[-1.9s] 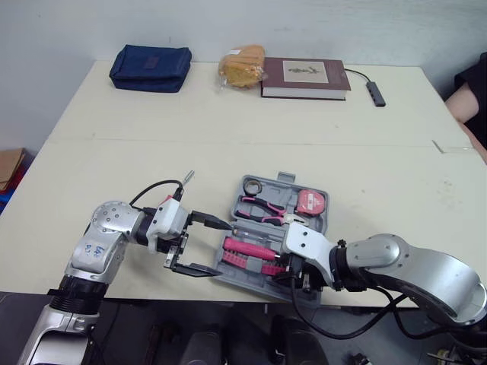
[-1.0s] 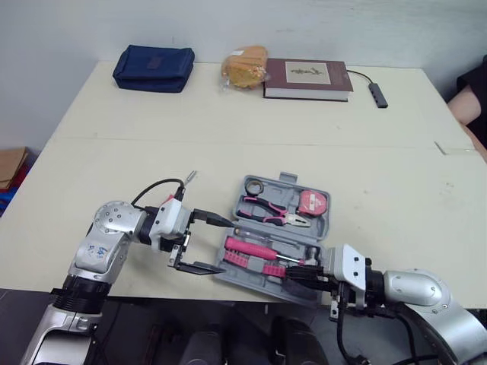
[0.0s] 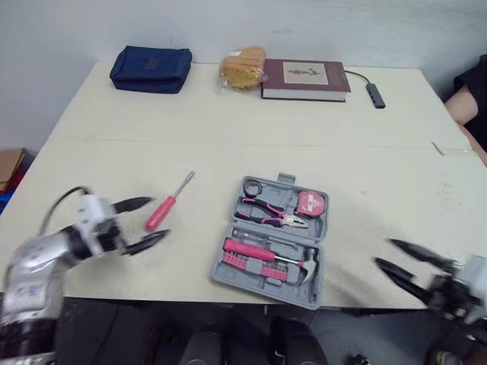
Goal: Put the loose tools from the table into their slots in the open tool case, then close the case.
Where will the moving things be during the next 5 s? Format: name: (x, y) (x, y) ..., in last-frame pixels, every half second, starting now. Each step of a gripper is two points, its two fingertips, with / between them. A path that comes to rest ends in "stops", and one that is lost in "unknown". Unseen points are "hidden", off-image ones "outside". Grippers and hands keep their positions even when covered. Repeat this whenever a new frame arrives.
pink-handled screwdriver: (170, 202) (170, 202) (164, 205) (166, 204) (172, 203) (224, 207) (242, 236) (260, 266) (265, 281) stops
left gripper: (154, 198)/(170, 230) (46, 230)/(81, 241) (110, 198)/(136, 214) (143, 205)/(169, 217) (162, 206)/(174, 212) (208, 205)/(213, 220) (227, 231)/(227, 244) (245, 256)/(242, 269) (257, 261)/(250, 289) (263, 275)/(262, 286) (262, 275)/(261, 280)
right gripper: (387, 240)/(374, 259) outside (476, 246)/(435, 269) (361, 221)/(342, 266) (341, 210)/(323, 258) (353, 211)/(331, 256) (359, 224)/(335, 268) (364, 237)/(339, 280) (371, 244)/(344, 289) (373, 252)/(346, 295) (371, 259)/(345, 303)

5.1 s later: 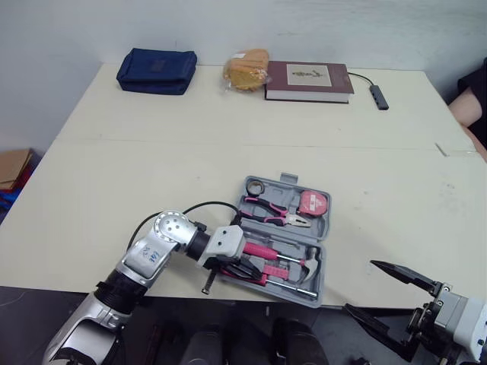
pink-handled screwdriver: (265, 281) (263, 283) (261, 282) (266, 283) (264, 278) (265, 274) (266, 270) (266, 267) (267, 267) (268, 266) (263, 264)
grey plastic tool case: (274, 241) (274, 244) (271, 243) (275, 242) (272, 237) (271, 233) (271, 229) (271, 226) stops
pink-handled claw hammer: (272, 256) (272, 259) (269, 257) (273, 257) (271, 252) (270, 248) (270, 245) (269, 242) stops
left gripper: (262, 275)/(260, 279) (263, 276)/(262, 281) (243, 231)/(241, 236) (225, 217)/(224, 221) (235, 218)/(234, 223) (225, 206)/(231, 212) (214, 193)/(228, 202) (210, 185)/(228, 194) (229, 194)/(238, 199) (233, 193)/(242, 196) (234, 191)/(241, 192)
right gripper: (370, 261)/(345, 305) (370, 262)/(345, 304) (372, 243)/(351, 265) (331, 244)/(330, 247) (317, 236)/(317, 239) (319, 225)/(318, 228) (321, 215)/(319, 218) (322, 206)/(319, 209) (318, 202)/(314, 205) (312, 205)/(308, 208) (311, 203)/(307, 205)

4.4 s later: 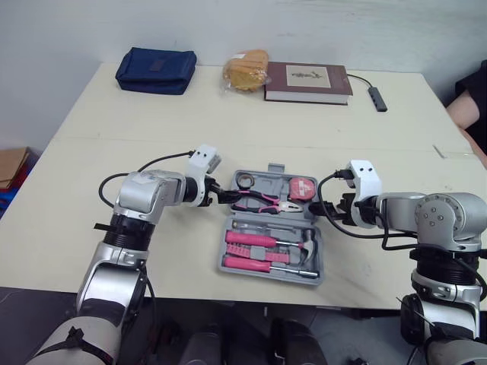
pink-handled screwdriver: (269, 267) (264, 265) (259, 263) (261, 248) (263, 242) hidden hidden hidden hidden hidden hidden
grey plastic tool case: (272, 226) (270, 224) (268, 222) (272, 205) (274, 211) (269, 230) (272, 231) (275, 231) (277, 230) (280, 229) (282, 229)
pink-handled claw hammer: (271, 242) (268, 240) (265, 239) (268, 226) (269, 221) hidden hidden hidden hidden hidden hidden
left gripper: (233, 193)/(243, 197) (233, 191)/(241, 193) (234, 189)/(239, 189) (237, 173)/(240, 174) (230, 176)/(232, 180) (183, 186)/(201, 213) (216, 177)/(222, 186) (236, 182)/(237, 185) (249, 198)/(249, 200) (252, 208)/(252, 211) (270, 201)/(269, 204)
right gripper: (313, 205)/(308, 208) (311, 203)/(307, 206) (310, 201)/(306, 203) (317, 189)/(314, 190) (323, 193)/(320, 197) (348, 222)/(330, 243) (326, 261)/(319, 269) (317, 266)/(315, 269) (316, 249)/(314, 252) (324, 218)/(322, 221) (338, 228)/(336, 231)

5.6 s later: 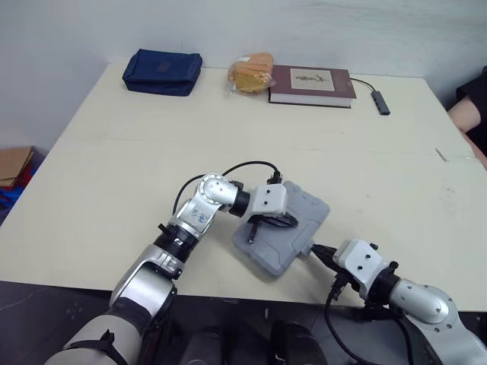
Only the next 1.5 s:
grey plastic tool case: (282, 229) (275, 230) (269, 230) (266, 227)
right gripper: (313, 245)/(311, 248) (305, 241)/(303, 244) (298, 237)/(296, 240) (294, 233)/(292, 237)

